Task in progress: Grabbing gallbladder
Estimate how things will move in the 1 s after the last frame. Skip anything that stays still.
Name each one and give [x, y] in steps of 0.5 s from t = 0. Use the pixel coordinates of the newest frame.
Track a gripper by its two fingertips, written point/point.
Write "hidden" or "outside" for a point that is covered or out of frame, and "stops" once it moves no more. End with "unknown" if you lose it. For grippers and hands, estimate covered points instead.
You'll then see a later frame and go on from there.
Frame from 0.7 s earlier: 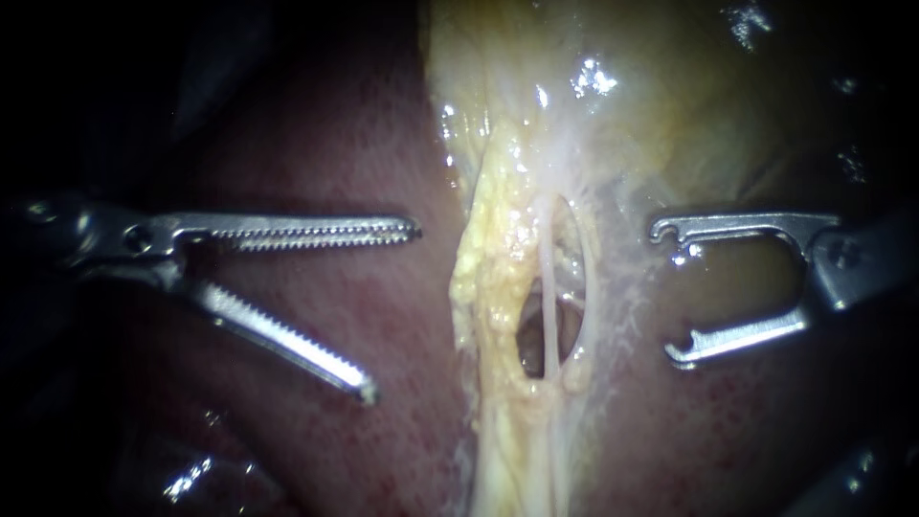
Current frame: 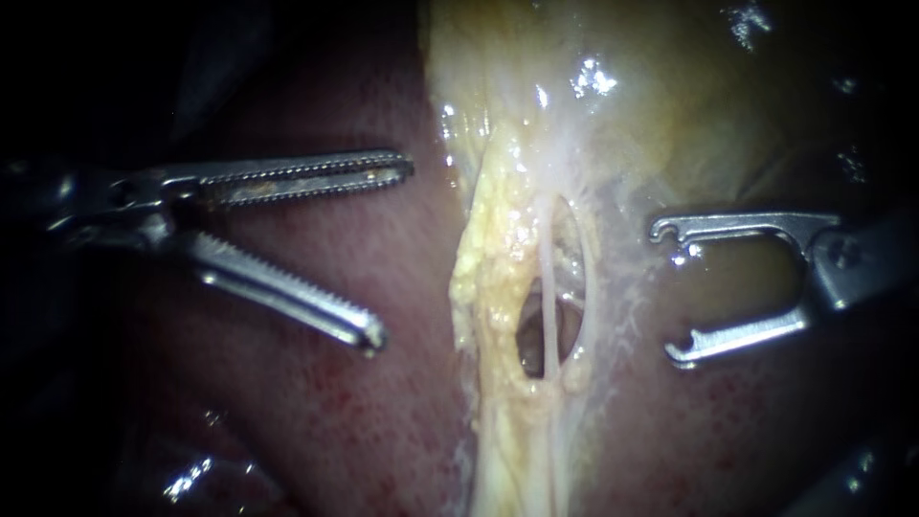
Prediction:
left gripper: [409, 167]/[378, 343] [451, 179]/[433, 315] [484, 216]/[480, 277]

